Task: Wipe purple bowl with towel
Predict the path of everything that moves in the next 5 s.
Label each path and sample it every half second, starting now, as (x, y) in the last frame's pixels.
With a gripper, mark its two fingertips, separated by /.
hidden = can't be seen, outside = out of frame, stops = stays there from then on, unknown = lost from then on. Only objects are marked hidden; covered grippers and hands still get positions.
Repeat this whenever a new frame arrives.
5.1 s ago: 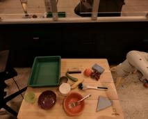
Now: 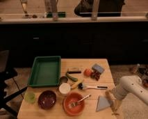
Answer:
gray folded towel: (103, 103) (103, 103) (103, 103) (103, 103) (103, 103) (103, 104) (103, 104) (103, 105) (103, 105) (103, 106) (102, 107)
robot's right gripper: (115, 108)/(107, 92) (116, 108)/(108, 91) (114, 107)/(106, 91) (113, 108)/(104, 91) (111, 108)/(102, 91) (109, 108)/(100, 92) (108, 109)/(99, 93) (108, 110)/(99, 94) (108, 111)/(99, 96) (105, 107)/(101, 99) (104, 103)/(104, 102)

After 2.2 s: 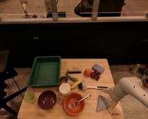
gray folded towel: (103, 103) (103, 104) (103, 104) (103, 105) (103, 106) (103, 106) (102, 107) (99, 106) (97, 105) (94, 105) (92, 104)
robot's right gripper: (110, 108)/(102, 91) (109, 108)/(100, 92) (108, 109)/(99, 93) (108, 111)/(99, 95) (107, 110)/(99, 97) (105, 104)/(103, 101) (104, 103)/(104, 102) (104, 103)/(104, 102) (104, 102)/(104, 101) (103, 99)/(102, 98) (100, 97)/(99, 96)

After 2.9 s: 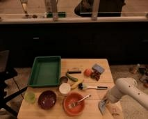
gray folded towel: (102, 107) (100, 106) (97, 105) (95, 105) (92, 104) (90, 103) (87, 103) (85, 102) (82, 101) (80, 100) (77, 100)
robot's right gripper: (104, 103)/(104, 102) (104, 103)/(104, 102) (104, 103)/(104, 102) (104, 100)/(103, 99) (101, 98)/(100, 96) (96, 96)/(95, 95) (94, 95)/(93, 94) (90, 94)/(89, 93) (86, 94)/(86, 93) (81, 94)/(81, 93) (78, 94)/(77, 93)

